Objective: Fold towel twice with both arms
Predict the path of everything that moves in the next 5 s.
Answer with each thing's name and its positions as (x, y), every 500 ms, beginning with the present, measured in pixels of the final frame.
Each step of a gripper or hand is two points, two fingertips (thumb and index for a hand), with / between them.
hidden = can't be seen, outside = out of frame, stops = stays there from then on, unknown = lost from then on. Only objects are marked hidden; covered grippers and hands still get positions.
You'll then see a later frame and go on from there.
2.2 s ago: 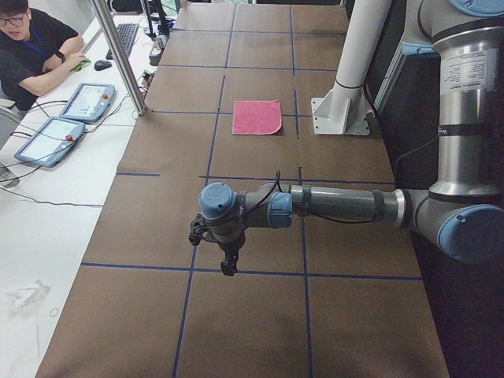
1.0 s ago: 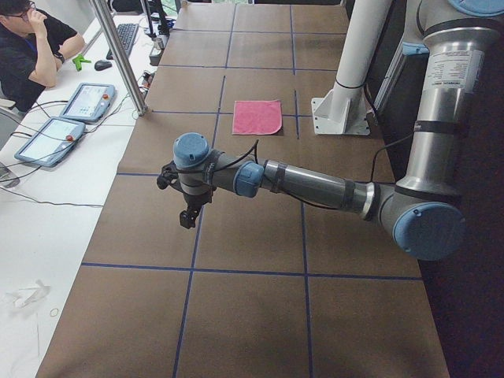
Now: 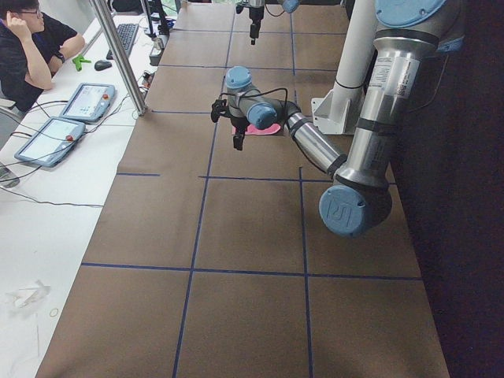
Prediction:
hand on the left: (9, 21)/(10, 14) (17, 22)/(19, 17) (26, 26)/(29, 22) (36, 32)/(40, 29) (44, 42)/(49, 40) (46, 55)/(53, 56) (48, 58)/(55, 59) stops
robot's left gripper: (239, 151)/(244, 133) (264, 135)/(263, 119) (282, 131)/(277, 118) (285, 128)/(280, 117) (281, 131)/(276, 123) (279, 133)/(276, 127) (277, 130)/(277, 130) stops
robot's right gripper: (254, 46)/(257, 40) (264, 72)/(270, 66) (270, 87)/(278, 81) (272, 89)/(280, 83) (272, 89)/(280, 83) (272, 89)/(280, 83) (273, 90)/(280, 84) (272, 97)/(279, 93) (273, 102)/(280, 99) (275, 104)/(280, 101) (278, 103)/(278, 103)

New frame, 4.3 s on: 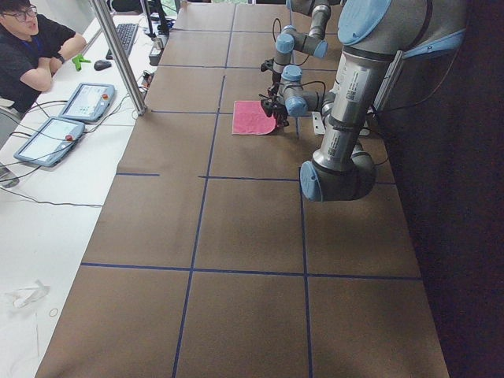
robot's left gripper: (277, 129)/(277, 129) (277, 129)/(277, 129) (276, 126)/(276, 126) (273, 115)/(273, 115) (265, 114)/(265, 114) (256, 118)/(255, 118) (249, 119)/(249, 119) (233, 124)/(230, 117) (239, 126)/(235, 112) (252, 132)/(250, 118) (259, 132)/(257, 123)
robot's right gripper: (274, 104)/(280, 100) (277, 104)/(278, 103) (278, 99)/(279, 99) (280, 86)/(280, 86) (274, 85)/(274, 85) (263, 87)/(263, 87) (253, 92)/(253, 91) (241, 93)/(247, 89) (235, 85)/(244, 76) (239, 72)/(246, 64) (240, 70)/(246, 62)

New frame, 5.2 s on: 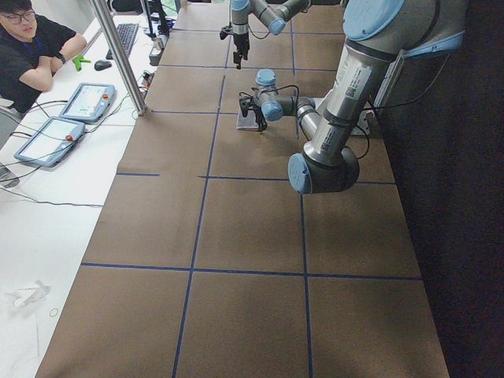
pink and grey towel: (250, 114) (250, 112) (250, 110) (249, 106) (247, 99) stops
hand on the left: (49, 59)/(55, 61) (49, 59)/(55, 61) (49, 59)/(55, 61) (49, 59)/(55, 61) (49, 59)/(55, 61) (49, 59)/(55, 61) (49, 59)/(55, 61) (47, 55)/(54, 58) (53, 50)/(60, 54) (80, 54)/(90, 61) (79, 52)/(88, 60)
robot's left gripper: (260, 132)/(258, 123) (260, 131)/(258, 126) (260, 124)/(260, 123) (259, 104)/(259, 104) (254, 88)/(254, 88) (253, 84)/(252, 82) (247, 90)/(245, 80) (228, 119)/(232, 106) (205, 159)/(215, 143) (203, 219)/(215, 198) (227, 255)/(236, 229)
robot's right gripper: (240, 70)/(246, 62) (240, 70)/(246, 62) (241, 69)/(247, 61) (244, 63)/(248, 55) (243, 56)/(247, 47) (243, 54)/(247, 46) (242, 51)/(245, 43) (244, 34)/(244, 26) (256, 12)/(253, 4) (267, 3)/outside (266, 2)/outside

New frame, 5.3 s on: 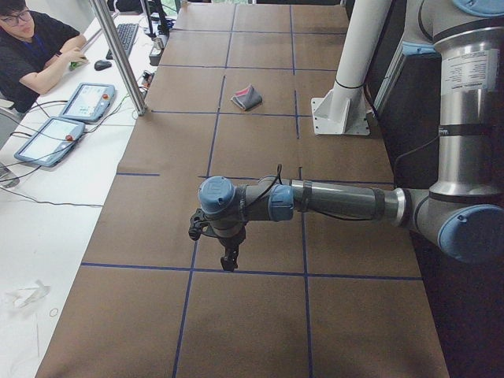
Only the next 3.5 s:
green-handled reacher tool: (76, 61) (66, 50) (57, 40) (50, 32) (50, 33) (49, 33) (52, 32) (54, 30)
hand on the left: (79, 51)/(87, 60) (69, 43)/(77, 50) (59, 34)/(67, 40) (52, 28)/(60, 33) (50, 29)/(58, 32) (49, 29)/(56, 31) (52, 29)/(60, 31) (56, 28)/(65, 31)
hand on the right: (47, 63)/(44, 69) (51, 61)/(49, 68) (55, 59)/(53, 66) stops

